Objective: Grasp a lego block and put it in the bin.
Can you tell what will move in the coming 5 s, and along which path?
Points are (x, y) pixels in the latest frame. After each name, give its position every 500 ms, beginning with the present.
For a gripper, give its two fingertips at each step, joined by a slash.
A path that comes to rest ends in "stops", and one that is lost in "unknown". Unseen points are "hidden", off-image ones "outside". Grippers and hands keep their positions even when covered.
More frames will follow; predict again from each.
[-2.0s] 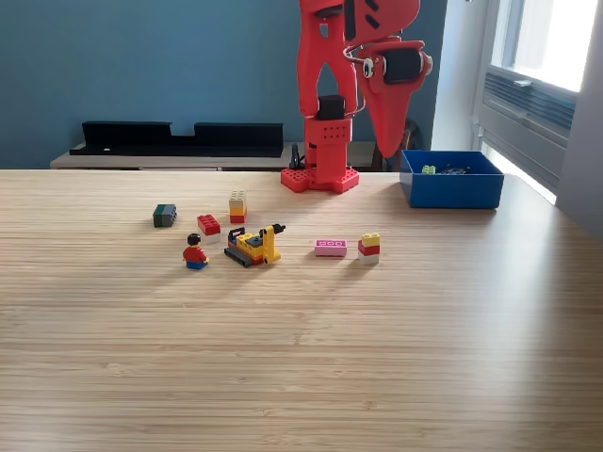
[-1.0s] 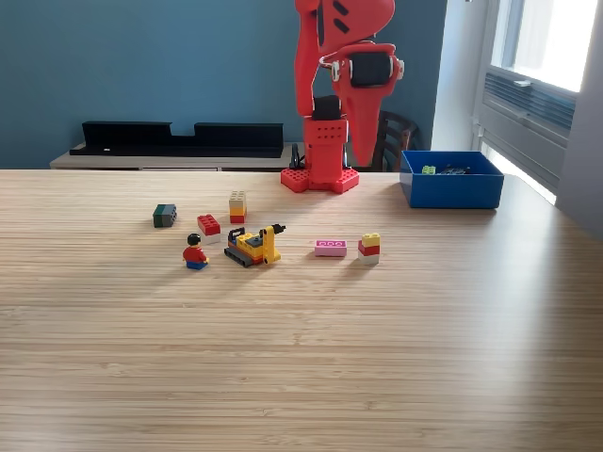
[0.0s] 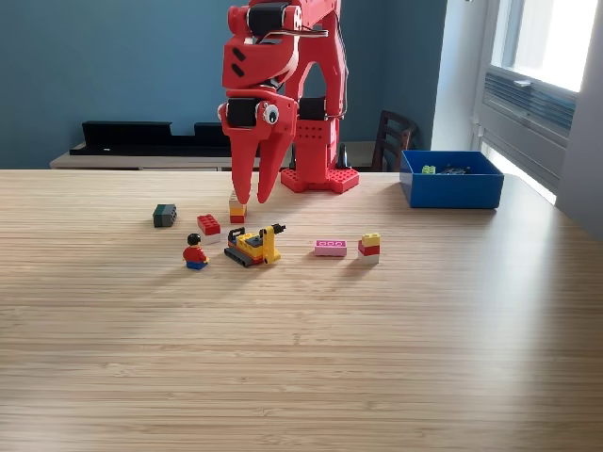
yellow lego excavator: (253, 246) (253, 246) (253, 246) (253, 246) (253, 246) (255, 245) (262, 243) (290, 216) (355, 176) (453, 136) (484, 126)
gripper: (260, 205)/(248, 204) (257, 215)/(230, 215) (254, 223)/(224, 223) (263, 243)/(235, 250) (253, 246)/(227, 251) (249, 248)/(232, 251) (247, 246)/(239, 247) (262, 224)/(255, 226) (332, 179)/(329, 181) (448, 147)/(454, 149) (485, 125)/(493, 125)

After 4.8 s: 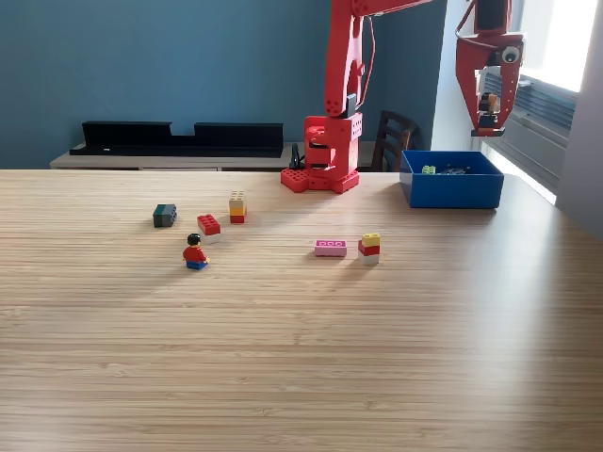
yellow lego excavator: (487, 117) (479, 144) (470, 171) (468, 176) stops
gripper: (483, 130)/(491, 130) (484, 124)/(494, 124) (484, 125)/(505, 124) (471, 134)/(472, 134) (365, 158)/(365, 158) (335, 166)/(335, 166) (326, 173)/(326, 173) (279, 186)/(279, 186) (230, 199)/(230, 199) (232, 204)/(232, 204) (228, 210)/(224, 211)

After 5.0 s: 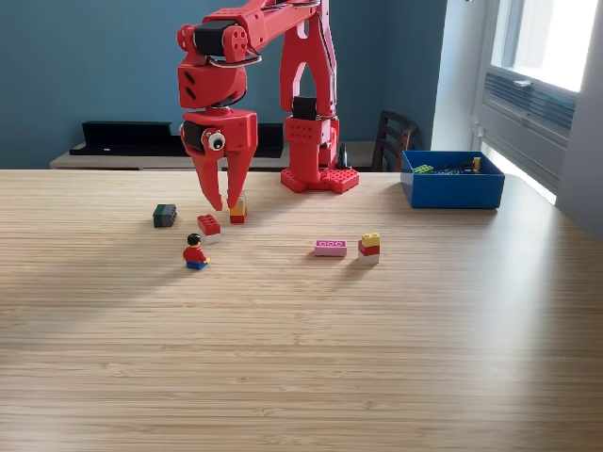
red and white lego block: (209, 228) (209, 228) (209, 228) (209, 227) (216, 207) (293, 173) (422, 157) (472, 145) hidden hidden hidden
gripper: (228, 210)/(224, 211) (222, 218)/(198, 223) (218, 227)/(195, 231) (211, 238)/(196, 240) (206, 221)/(198, 222) (289, 181)/(285, 183) (429, 169)/(435, 171) (467, 151)/(475, 152) (461, 150)/(484, 152) (463, 153)/(464, 153) (397, 161)/(397, 161)

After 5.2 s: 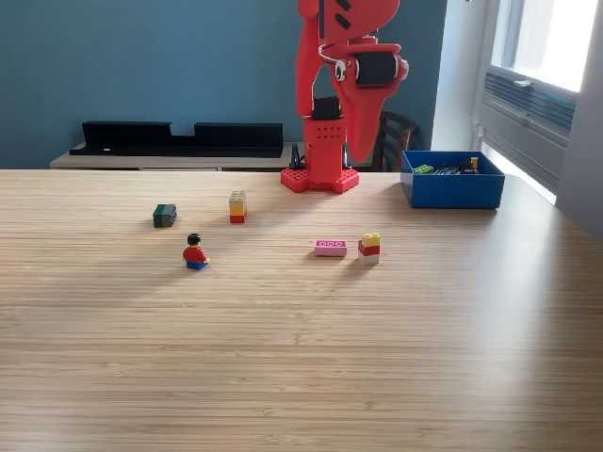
yellow, red and white lego stack: (368, 249) (368, 249) (368, 249) (368, 249) (368, 249) (368, 249) (368, 249) (381, 229) (393, 208) (406, 188) (470, 155)
gripper: (360, 163)/(360, 163) (355, 163)/(355, 163) (353, 165)/(353, 165) (374, 190)/(388, 195) (367, 220)/(388, 230) (359, 237)/(377, 247) (360, 245)/(375, 253) (356, 255)/(367, 265) (357, 255)/(360, 258) (400, 203)/(406, 206) (460, 167)/(468, 170)

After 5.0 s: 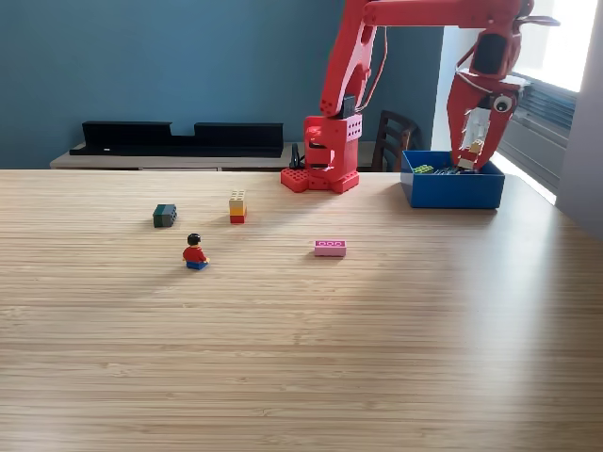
yellow, red and white lego stack: (470, 155) (477, 139) hidden hidden hidden hidden hidden hidden hidden hidden hidden
dark green and grey lego block: (165, 216) (165, 216) (165, 216) (165, 216) (165, 216) (165, 216) (165, 216) (165, 216) (167, 216) (176, 213) (165, 183)
gripper: (460, 167)/(468, 170) (467, 152)/(477, 154) (464, 155)/(485, 159) (439, 163)/(439, 163) (321, 155)/(321, 156) (321, 155)/(321, 155) (276, 155)/(276, 155) (158, 167)/(158, 167) (156, 200)/(135, 201) (191, 220)/(168, 224) (180, 212)/(168, 214)

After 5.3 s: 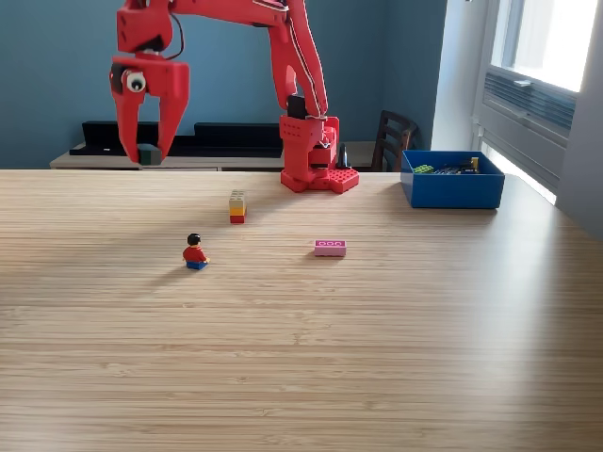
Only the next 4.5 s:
dark green and grey lego block: (149, 154) (342, 143) (430, 131) (442, 123) (437, 150) hidden hidden hidden hidden hidden
gripper: (155, 163)/(142, 163) (331, 160)/(328, 163) (443, 126)/(454, 126) (435, 129)/(446, 130) (431, 134)/(442, 135) (435, 142)/(455, 144) (413, 144)/(413, 144) (355, 149)/(355, 149) (337, 145)/(337, 145) (250, 165)/(250, 165)

